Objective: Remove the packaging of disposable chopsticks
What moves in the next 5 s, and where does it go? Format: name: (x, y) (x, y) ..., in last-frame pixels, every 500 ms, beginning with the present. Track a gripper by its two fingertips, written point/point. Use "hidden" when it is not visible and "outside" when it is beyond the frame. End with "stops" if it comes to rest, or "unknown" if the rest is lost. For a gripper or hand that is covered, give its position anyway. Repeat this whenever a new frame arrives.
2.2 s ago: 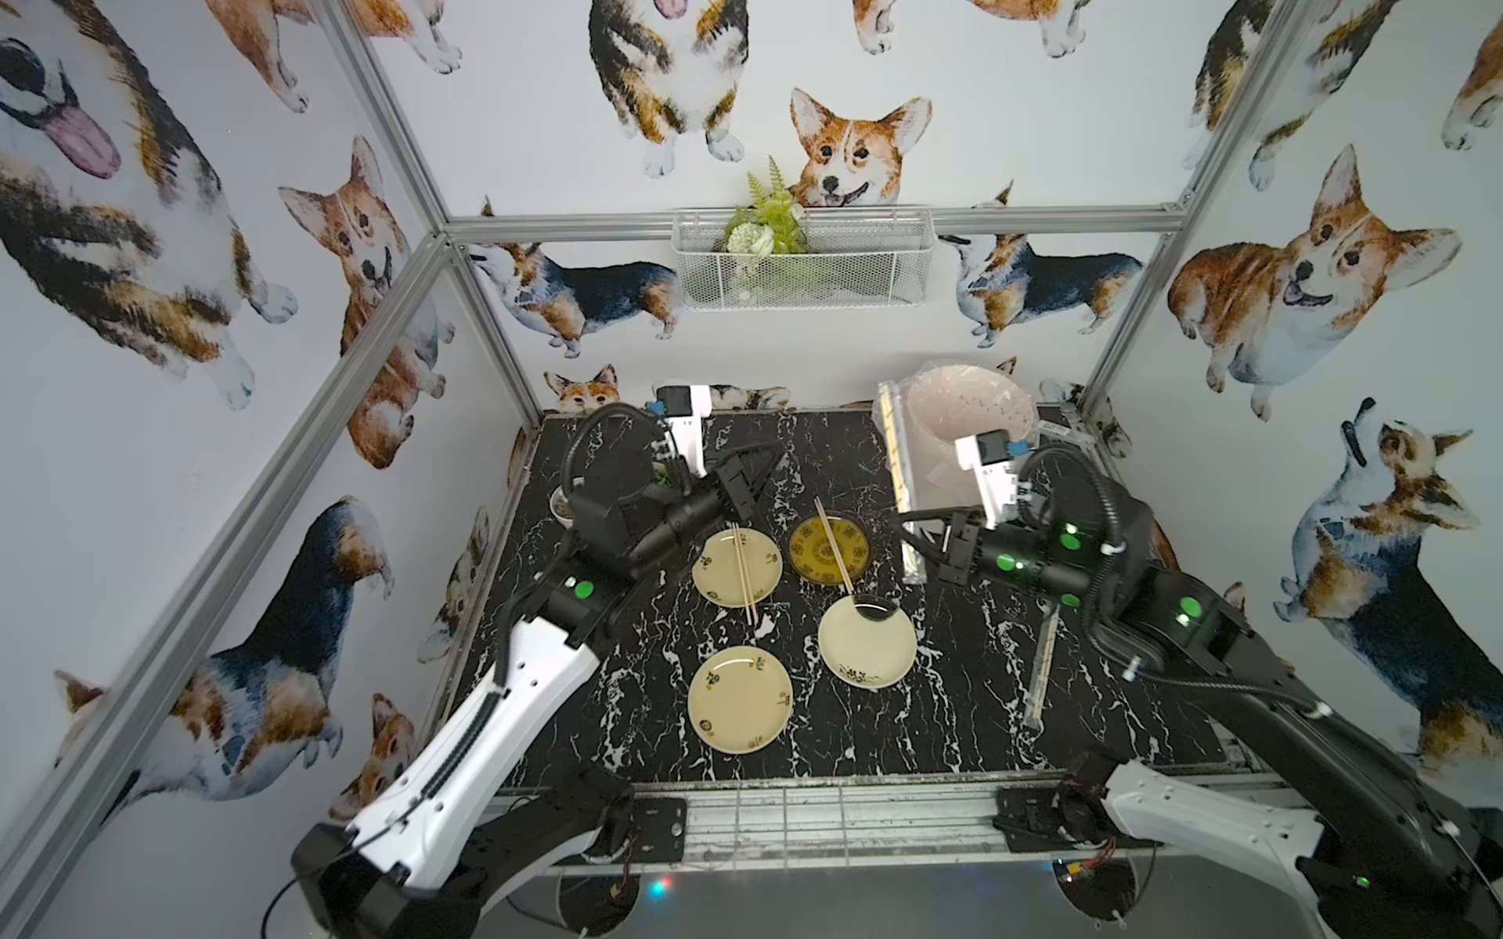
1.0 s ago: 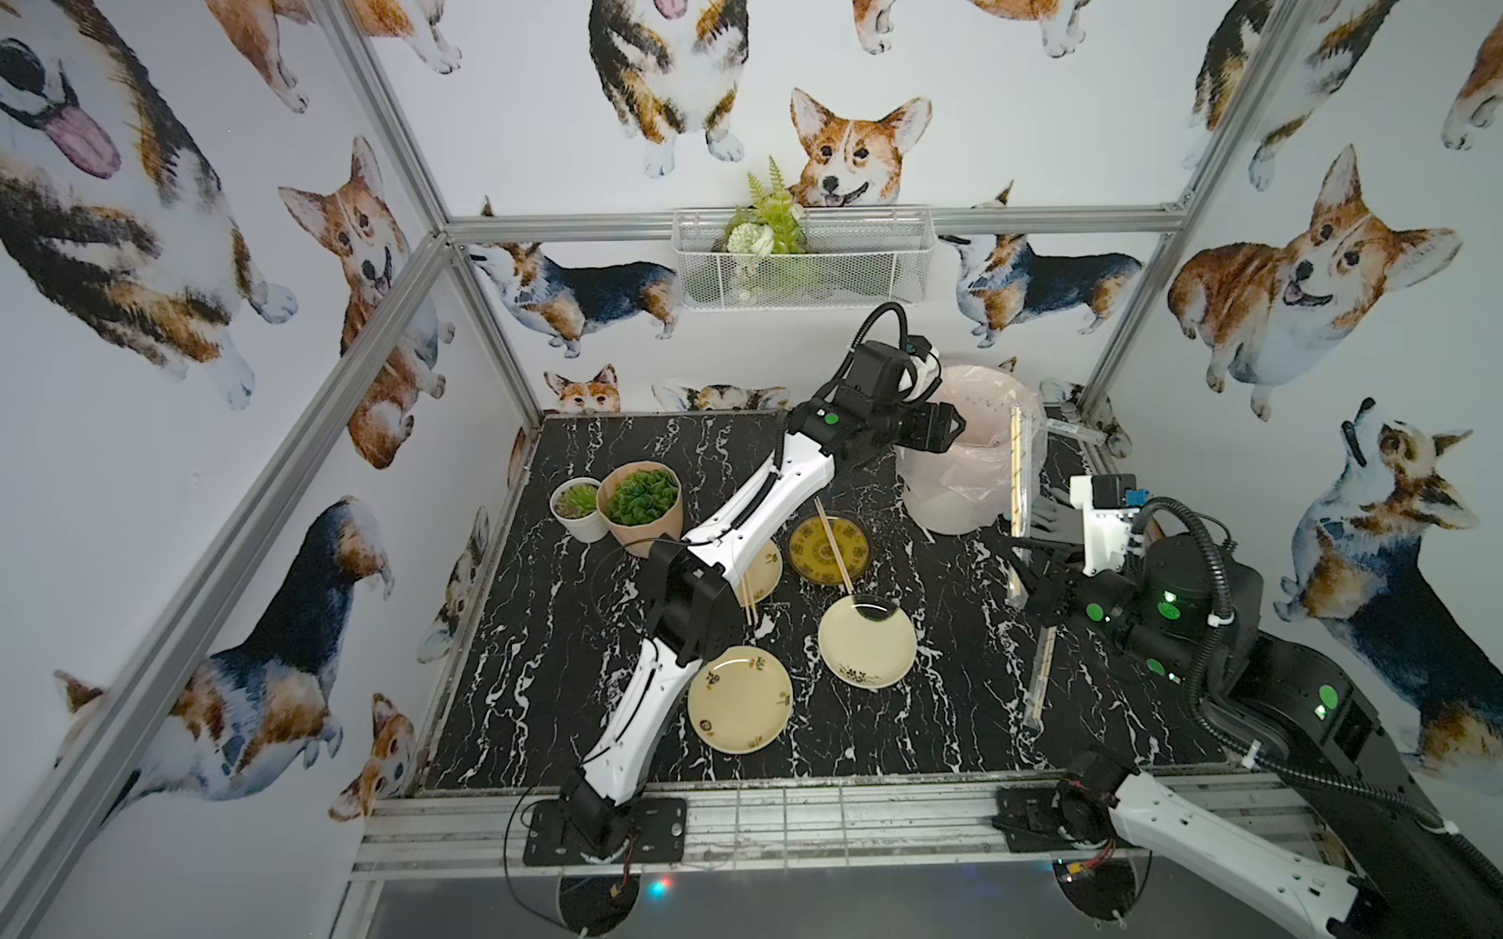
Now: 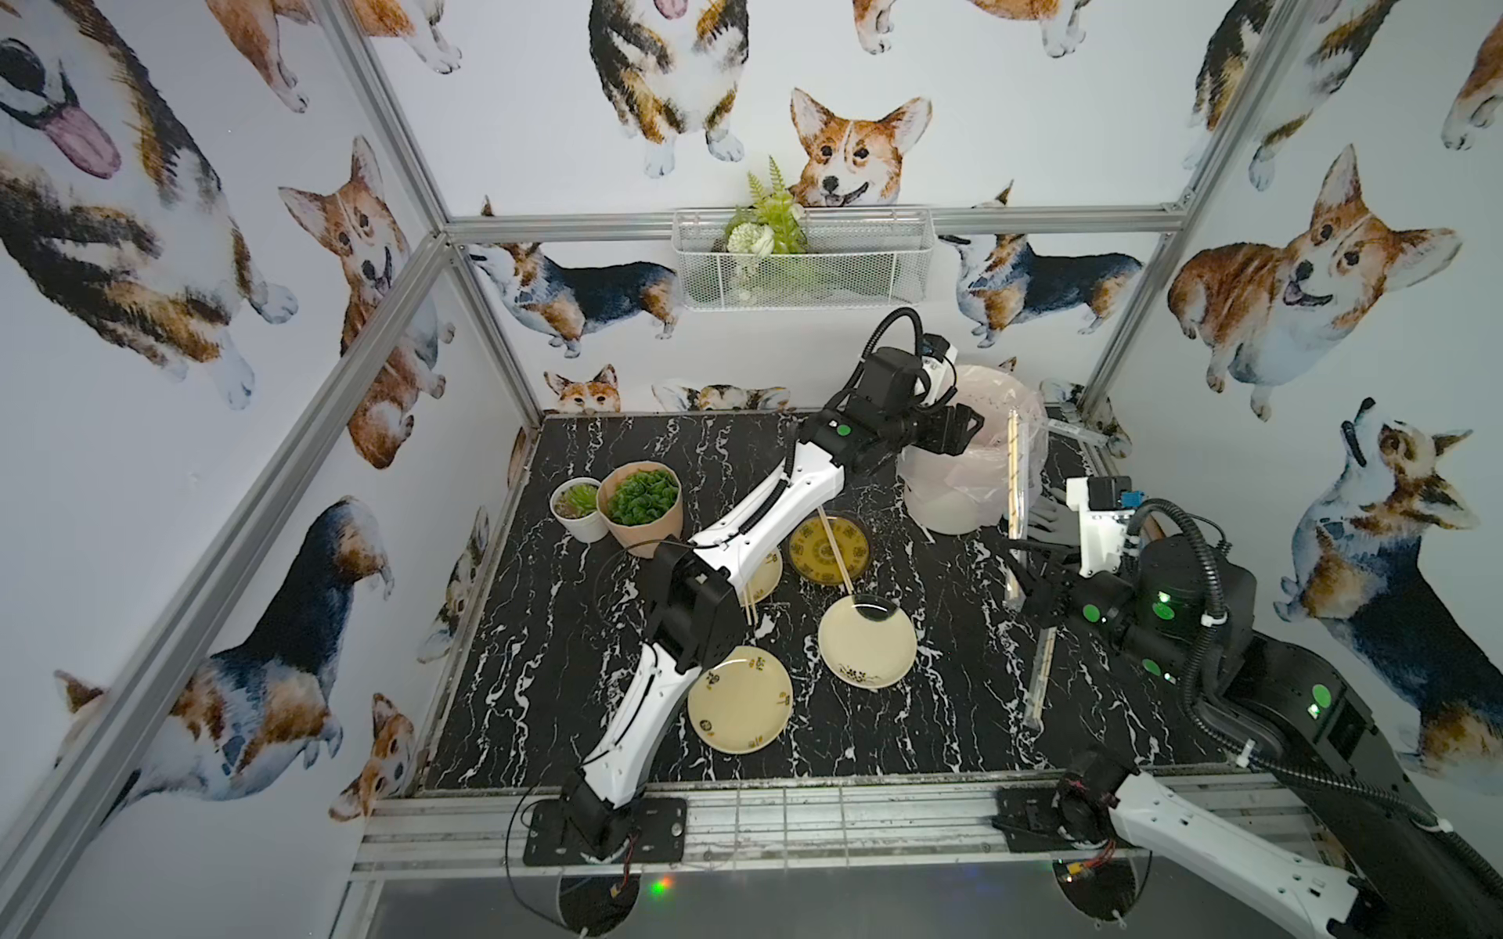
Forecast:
pair of wooden chopsticks: (1012, 500) (1014, 500) (1008, 500) (978, 503) (913, 505) (892, 510) (889, 519) (898, 521) (902, 518) (871, 499) (823, 468)
clear plastic chopstick wrapper: (1015, 509) (1017, 509) (1010, 509) (979, 509) (915, 509) (893, 516) (892, 528) (902, 534) (914, 535) (892, 518) (852, 489)
left gripper: (984, 416)/(970, 441) (984, 433)/(968, 459) (976, 425)/(963, 447) (931, 402)/(931, 410) (905, 425)/(905, 434) (897, 436)/(898, 444) (895, 455)/(898, 465) (901, 473)/(905, 482) (901, 485)/(906, 494) (871, 477)/(876, 486) (825, 454)/(829, 462)
right gripper: (998, 540)/(1000, 552) (1000, 540)/(1002, 552) (995, 540)/(997, 552) (970, 543)/(970, 554) (909, 544)/(909, 553) (884, 545)/(884, 554) (877, 548)/(879, 557) (886, 543)/(888, 553) (897, 526)/(899, 536) (901, 514)/(901, 526) (907, 527)/(905, 545)

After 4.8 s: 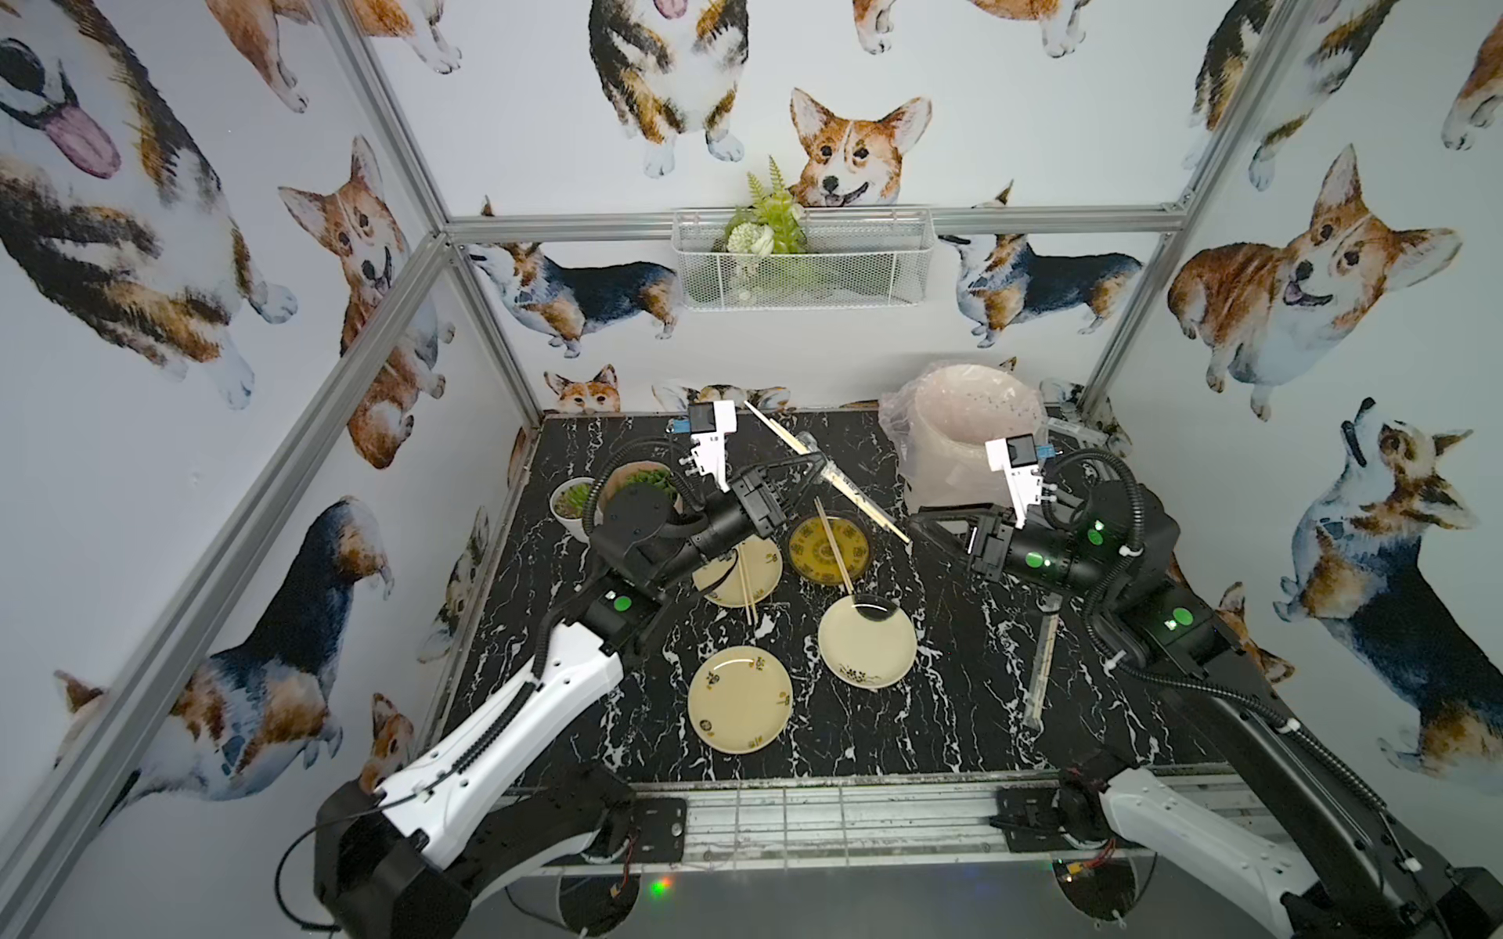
pair of wooden chopsticks: (824, 469) (822, 465) (826, 469) (828, 468) (831, 473) (836, 484) (842, 494) (849, 497) (858, 522) (852, 525) (843, 524)
clear plastic chopstick wrapper: (853, 488) (850, 491) (852, 495) (854, 494) (856, 499) (858, 512) (861, 521) (868, 525) (877, 548) stops
left gripper: (824, 455)/(829, 462) (827, 451)/(829, 460) (831, 455)/(833, 464) (833, 453)/(835, 462) (838, 459)/(839, 468) (846, 477)/(846, 484) (856, 490)/(856, 497) (861, 493)/(861, 500) (835, 460)/(835, 467) (818, 457)/(818, 464) (804, 458)/(804, 465)
right gripper: (916, 509)/(911, 526) (890, 563)/(892, 582) (882, 563)/(886, 584) (879, 563)/(884, 585) (881, 558)/(885, 582) (887, 546)/(888, 576) (877, 531)/(874, 565) (853, 520)/(855, 533) (858, 543)/(861, 553) (861, 552)/(863, 561) (862, 557)/(865, 567)

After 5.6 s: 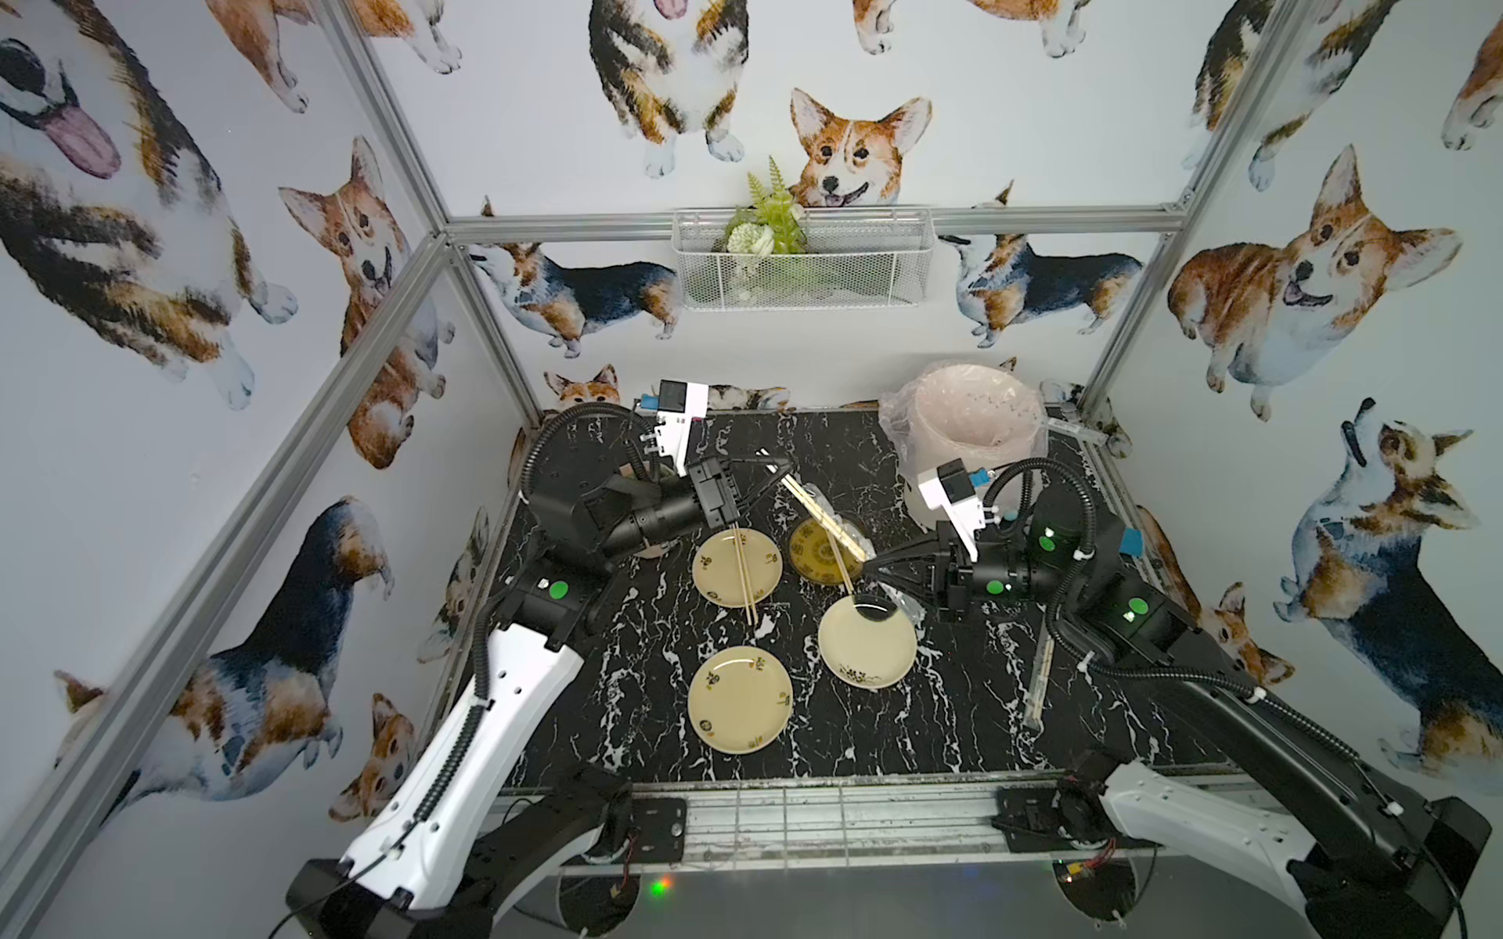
pair of wooden chopsticks: (834, 523) (773, 420) (749, 450) (743, 470) (744, 477) (744, 481) stops
clear plastic chopstick wrapper: (862, 554) (878, 601) (947, 431) (968, 391) (978, 395) (982, 399) (982, 402) (982, 405) (990, 413) stops
left gripper: (787, 460)/(787, 467) (716, 371)/(721, 380) (699, 404)/(703, 414) (689, 431)/(698, 441) (689, 438)/(698, 449) (691, 444)/(700, 453) (692, 445)/(701, 454) stops
right gripper: (864, 563)/(867, 573) (871, 610)/(874, 617) (953, 452)/(958, 461) (974, 403)/(976, 415) (980, 390)/(982, 405) (984, 392)/(986, 409) (981, 393)/(982, 415) (974, 392)/(972, 417) (984, 389)/(978, 413) (1004, 408)/(1003, 436) (985, 398)/(980, 421)

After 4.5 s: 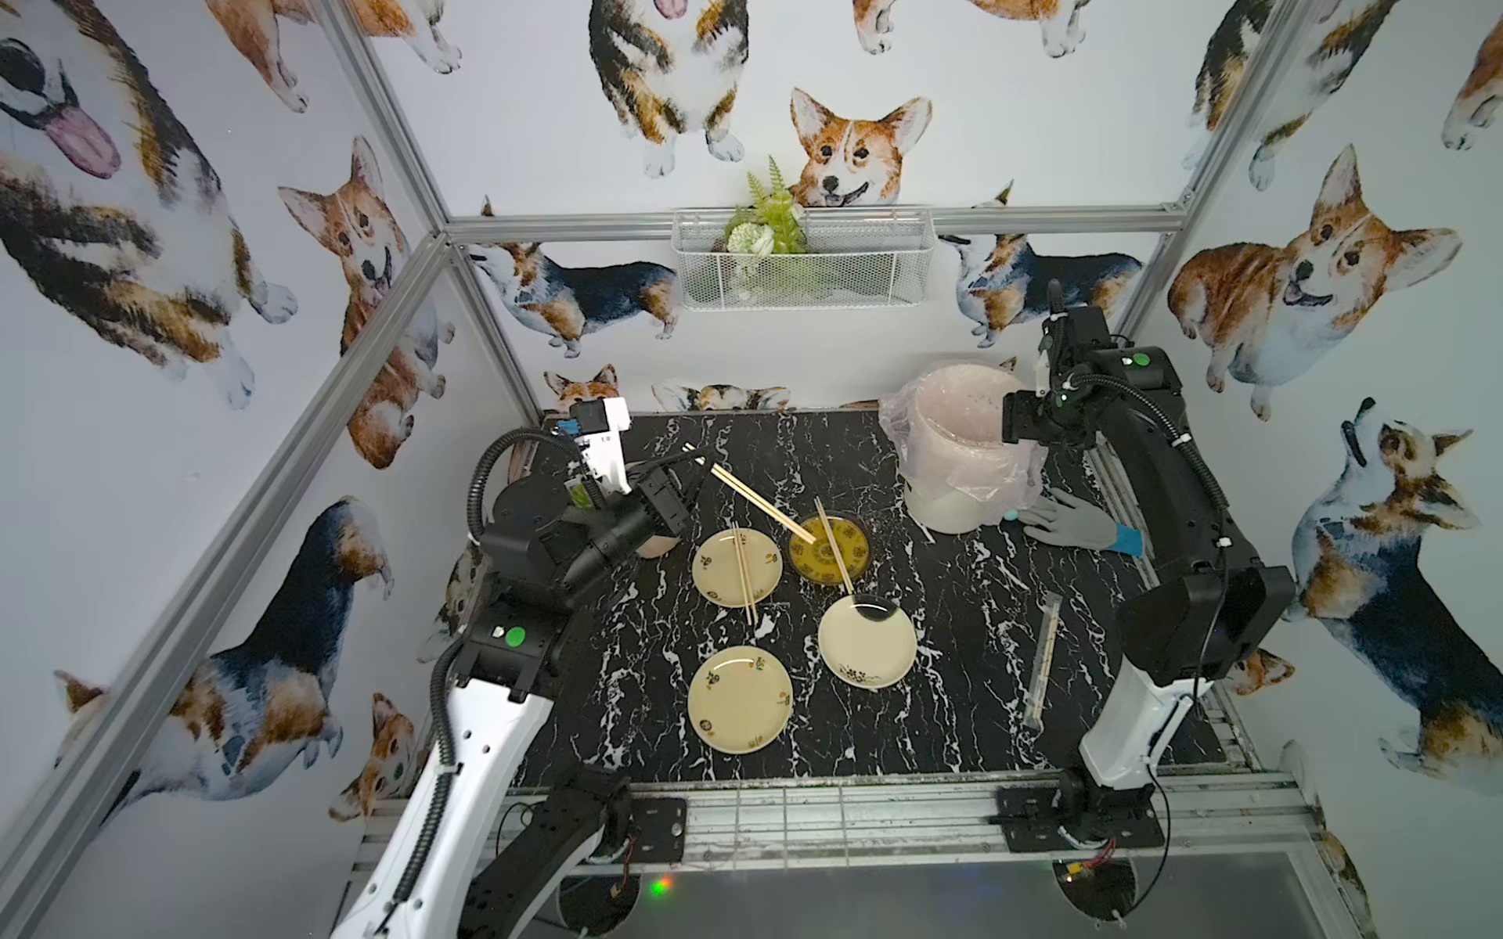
pair of wooden chopsticks: (747, 491) (744, 491) (743, 491) (745, 491) (749, 493) (753, 497) (759, 503) (798, 553) (805, 572) (803, 608) (757, 665)
left gripper: (700, 453)/(709, 462) (698, 453)/(707, 465) (698, 453)/(705, 465) (701, 451)/(708, 463) (706, 452)/(713, 463) (714, 455)/(720, 465) (723, 459)/(727, 469) (776, 493)/(778, 502) (786, 502)/(786, 511) (710, 478)/(728, 510) (674, 488)/(677, 547)
right gripper: (1005, 408)/(1005, 437) (986, 400)/(981, 423) (970, 373)/(964, 395) (972, 357)/(970, 385) (968, 352)/(969, 383) (960, 356)/(963, 389) (927, 381)/(939, 418) (808, 537)/(814, 566) (794, 569)/(797, 580) (792, 606)/(794, 613) (748, 663)/(752, 670)

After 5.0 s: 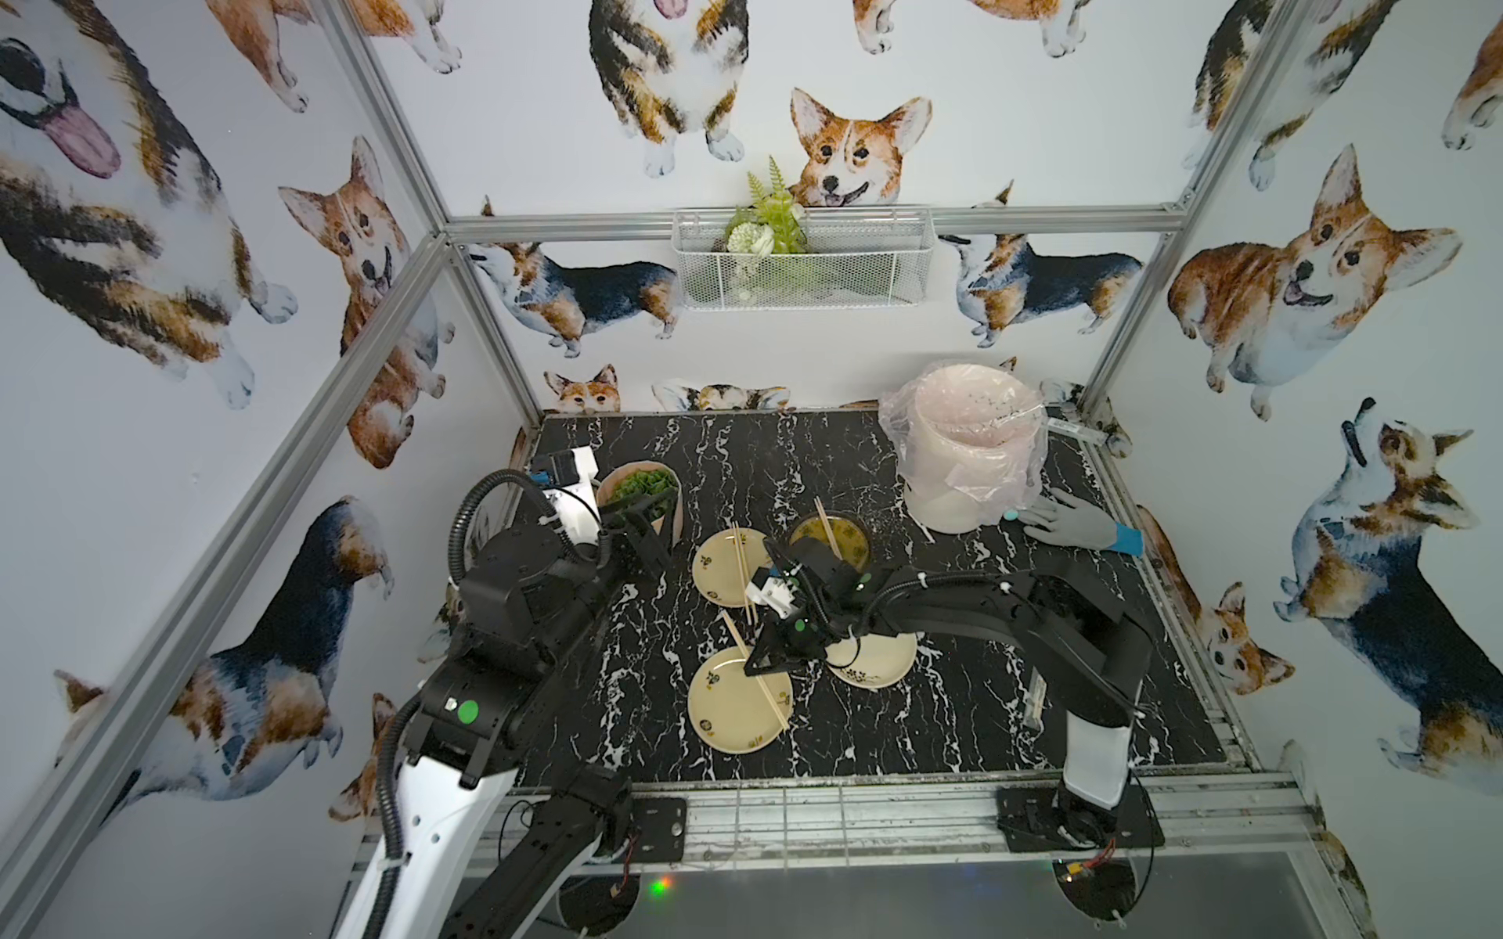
left gripper: (672, 488)/(674, 549) (667, 488)/(667, 549) (669, 489)/(669, 549) (671, 490)/(671, 549) (672, 491)/(672, 551) (677, 489)/(677, 550) (795, 511)/(782, 549) (844, 534)/(824, 569) stops
right gripper: (744, 667)/(749, 674) (737, 681)/(744, 688) (739, 684)/(747, 691) (741, 687)/(750, 694) (739, 681)/(758, 688) (752, 647)/(774, 663) (948, 612)/(965, 640) (1029, 630)/(1051, 661) (1032, 662)/(1057, 677) (1039, 663)/(1050, 668) (1041, 647)/(1049, 651)

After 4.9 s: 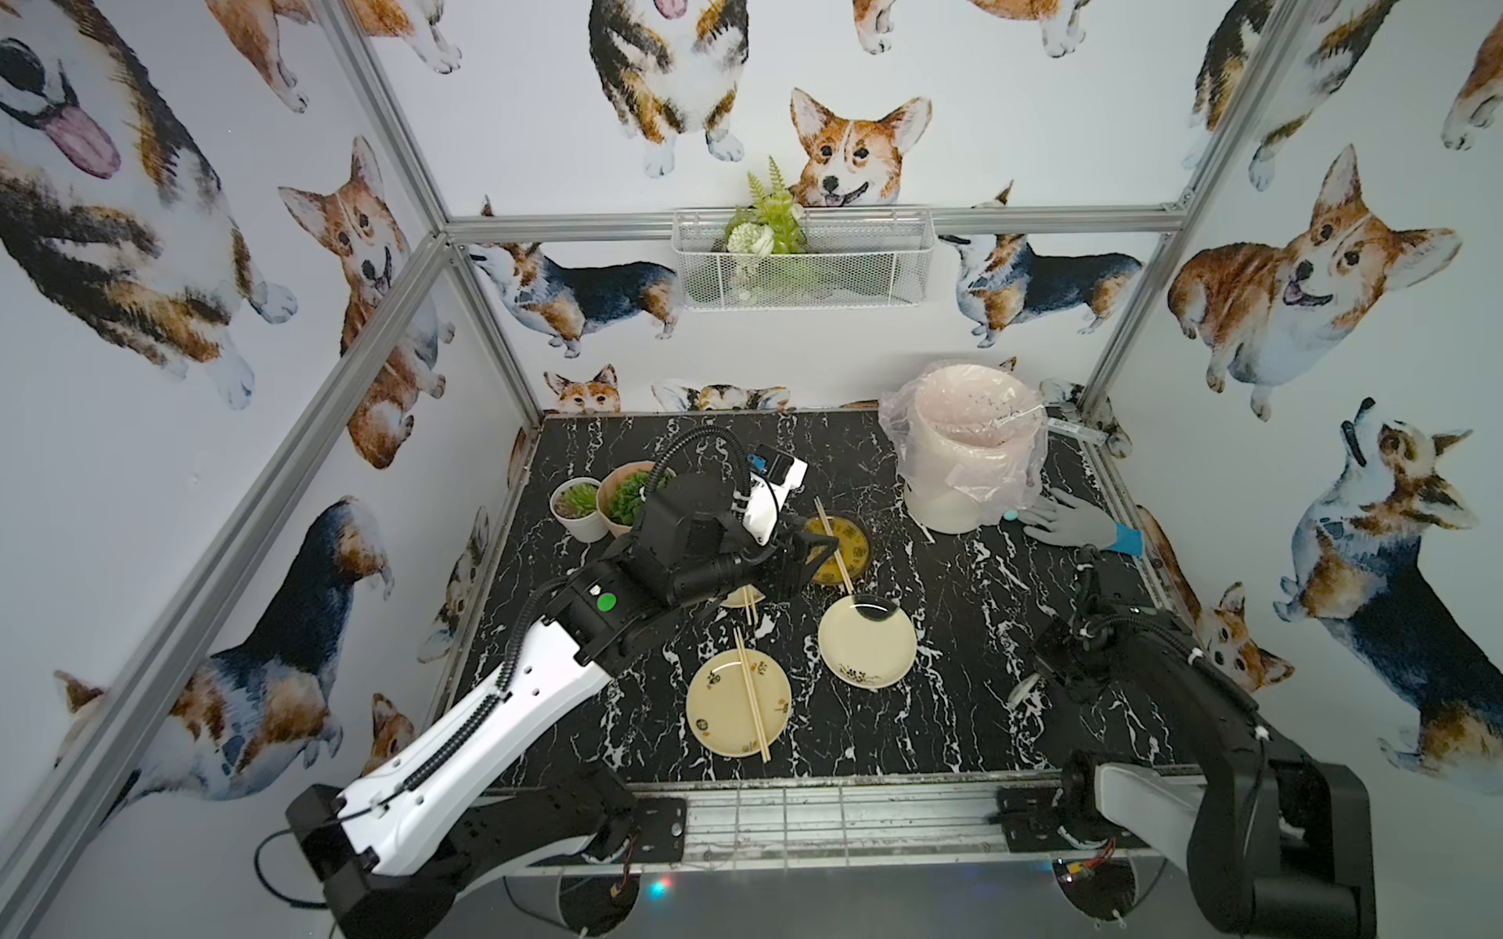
chopsticks in clear plastic sleeve: (1057, 655) (1025, 589) (923, 564) (862, 553) (857, 561) (839, 555) (805, 531) (796, 527) (798, 532) (803, 547) (808, 566)
left gripper: (838, 540)/(817, 577) (848, 521)/(830, 558) (861, 498)/(860, 534) (863, 485)/(872, 517) (860, 493)/(865, 513) (854, 490)/(854, 500) (810, 471)/(812, 480) (798, 464)/(801, 473) (781, 458)/(785, 468) (773, 460)/(777, 469) (789, 474)/(791, 481)
right gripper: (1043, 660)/(1052, 662) (1016, 607)/(1020, 614) (915, 588)/(918, 597) (855, 584)/(857, 593) (852, 597)/(854, 606) (849, 577)/(855, 608) (822, 573)/(822, 608) (805, 578)/(793, 610) (802, 603)/(801, 621) (808, 631)/(813, 641) (817, 643)/(822, 655)

